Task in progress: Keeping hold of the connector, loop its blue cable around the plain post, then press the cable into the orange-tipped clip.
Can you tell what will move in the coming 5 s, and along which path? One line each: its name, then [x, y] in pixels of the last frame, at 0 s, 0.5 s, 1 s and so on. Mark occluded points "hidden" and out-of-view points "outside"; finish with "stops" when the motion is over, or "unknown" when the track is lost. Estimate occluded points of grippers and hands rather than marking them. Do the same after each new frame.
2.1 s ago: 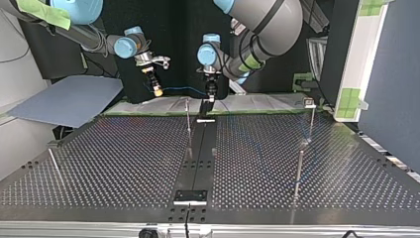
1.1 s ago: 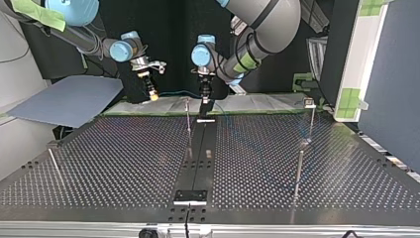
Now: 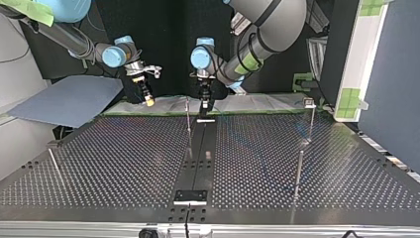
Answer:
robot's left gripper: [205, 107] [203, 109] [203, 111] [207, 112] [207, 116] [207, 121] [210, 125] stops
robot's right gripper: [151, 102] [149, 103] [149, 104] [148, 107] [146, 109] [144, 113] [143, 116] [144, 116] stops

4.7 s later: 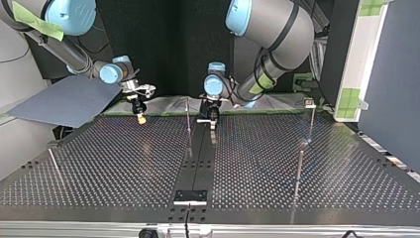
robot's left gripper: [212, 125] [211, 123] [205, 116] [203, 114] [201, 108] [198, 106] [196, 99] [194, 98] stops

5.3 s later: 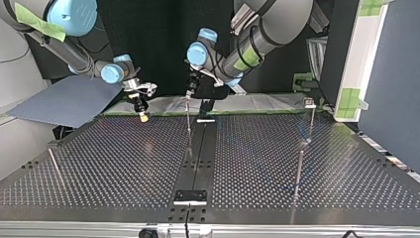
blue cable with connector: [235, 139] [235, 139] [235, 139] [235, 139] [235, 139] [235, 139] [234, 139] [233, 138] [230, 136] [225, 133] [221, 130]
robot's left gripper: [190, 96] [190, 97] [194, 98] [198, 94] [205, 83] [213, 71] [220, 62] [221, 59] stops
robot's right gripper: [146, 117] [146, 117] [146, 117] [146, 117] [147, 117] [146, 117] [141, 118] [139, 119] [126, 129] [110, 135] [93, 144]

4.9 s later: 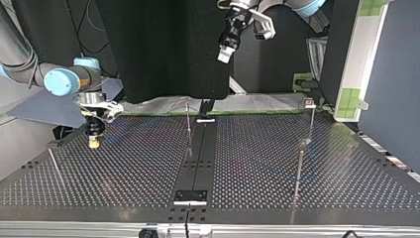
blue cable with connector: [222, 131] [219, 129] [219, 128] [217, 127] [215, 126] [214, 125] [213, 124] [212, 124] stops
robot's right gripper: [96, 142] [89, 145] [81, 139] [72, 138] [64, 135] [61, 136] [59, 134] [56, 135] [55, 135] [49, 135] [48, 136]

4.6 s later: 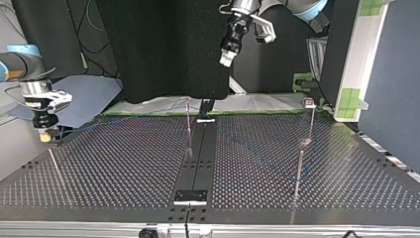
blue cable with connector: [210, 122] [210, 122] [210, 122] [211, 123] [212, 123] [214, 123] [218, 123] [222, 124] stops
robot's right gripper: [49, 136] [46, 136] [50, 136] [50, 136] [56, 138] [58, 140] [62, 138] [87, 134] stops

